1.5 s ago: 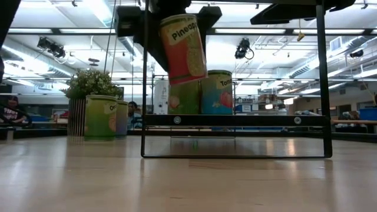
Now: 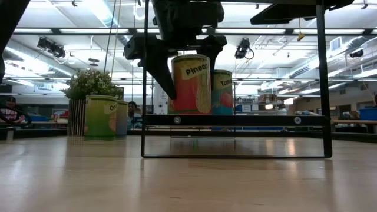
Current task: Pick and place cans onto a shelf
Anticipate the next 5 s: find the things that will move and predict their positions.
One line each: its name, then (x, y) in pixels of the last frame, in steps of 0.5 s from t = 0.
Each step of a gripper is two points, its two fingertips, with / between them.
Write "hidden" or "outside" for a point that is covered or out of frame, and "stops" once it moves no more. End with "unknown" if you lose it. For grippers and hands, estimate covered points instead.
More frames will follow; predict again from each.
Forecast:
green oranges can: (101, 118) (101, 118) (101, 118) (101, 118) (101, 118) (101, 118) (101, 118) (101, 118) (101, 118) (101, 118) (108, 110)
robot's left gripper: (210, 90)/(175, 99) (208, 71)/(175, 80) (201, 59)/(169, 63) (160, 51)/(135, 27) (123, 69)/(116, 48) (60, 112)/(65, 101) (82, 98)/(96, 99) (77, 117)/(93, 115) (90, 112)/(106, 114) (94, 108)/(107, 112) (95, 106)/(103, 108)
robot's right gripper: (262, 18)/(251, 23) (262, 17)/(251, 23) (262, 16)/(251, 22) (262, 16)/(251, 22) (263, 19)/(251, 25) (266, 21)/(252, 25) (268, 19)/(252, 24) (268, 15)/(252, 21) (269, 13)/(252, 20) (268, 11)/(251, 18) (268, 10)/(251, 18)

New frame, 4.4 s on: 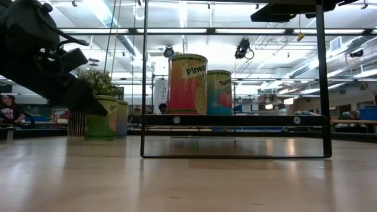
green oranges can: (101, 118) (102, 117) (130, 80) (159, 43) (191, 19) (217, 19) (224, 24) (245, 28) (260, 44) (251, 72) (235, 84)
robot's left gripper: (93, 109)/(108, 113) (95, 108)/(104, 111) (111, 77)/(116, 76) (140, 34)/(146, 27) (180, 17)/(184, 2) (214, 9)/outside (217, 10)/outside (208, 1)/outside (195, 3)/outside outside (180, 17)/outside
robot's right gripper: (269, 12)/(251, 19) (268, 10)/(251, 18) (264, 7)/(249, 15) (253, 6)/(242, 17) (239, 5)/(231, 21) (226, 13)/(221, 28) (227, 16)/(222, 27) (244, 16)/(235, 28) (276, 46)/(255, 56) (259, 73)/(242, 80) (241, 89)/(227, 93)

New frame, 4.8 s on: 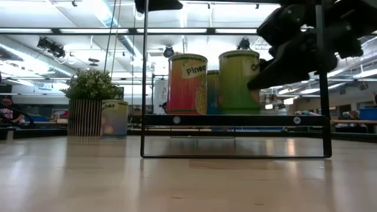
green oranges can: (239, 83) (230, 85) stops
blue peaches can: (114, 119) (114, 119) (114, 119) (114, 119) (114, 119) (114, 119) (114, 119) (114, 119) (117, 117) (123, 112) (130, 93)
robot's left gripper: (182, 7)/outside (172, 28)/(178, 11) (149, 66)/(157, 60) (153, 84)/(167, 78) (154, 83)/(165, 78) (116, 82)/(130, 76) (89, 104)/(104, 102) (95, 122)/(111, 123) (103, 123)/(119, 121) (111, 115)/(124, 115) (142, 86)/(145, 75)
robot's right gripper: (249, 86)/(234, 90) (247, 82)/(234, 88) (265, 67)/(252, 73) (263, 65)/(251, 70) (263, 65)/(252, 70) (261, 62)/(250, 68) (260, 59)/(250, 66) stops

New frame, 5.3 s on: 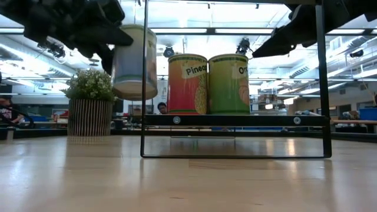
blue peaches can: (135, 62) (156, 68) (166, 69) (169, 71) (169, 74) (169, 77) (169, 77) (170, 77) (174, 77) (185, 78) (185, 78)
robot's left gripper: (146, 67)/(135, 45) (164, 71)/(153, 52) (175, 74)/(166, 57) (178, 70)/(171, 53) (178, 73)/(169, 54) (163, 90)/(147, 82) (161, 85)/(145, 76) (154, 91)/(138, 87) (147, 97)/(147, 76) (155, 93)/(159, 71) (155, 59)/(154, 36)
robot's right gripper: (264, 48)/(253, 56) (264, 46)/(254, 55) (264, 45)/(253, 55) (264, 45)/(253, 55) (264, 45)/(253, 55) (264, 45)/(253, 55) (264, 44)/(253, 54) (264, 44)/(253, 54) (263, 42)/(252, 53) (263, 42)/(252, 53) (273, 51)/(259, 61)

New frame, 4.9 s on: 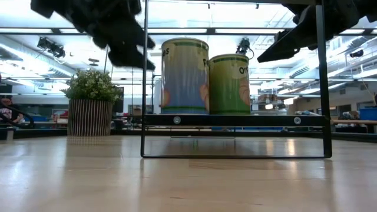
robot's left gripper: (155, 72)/(155, 50) (164, 42)/(167, 27) (168, 39)/(174, 23) (158, 38)/(163, 23) (123, 50)/(123, 34) (109, 46)/(107, 31) (107, 51)/(98, 32) (105, 57)/(89, 32) stops
robot's right gripper: (271, 51)/(258, 61) (273, 51)/(260, 61) (283, 48)/(270, 60) (293, 38)/(278, 50) (302, 28)/(287, 42) (308, 24)/(294, 40) (301, 23)/(290, 43) stops

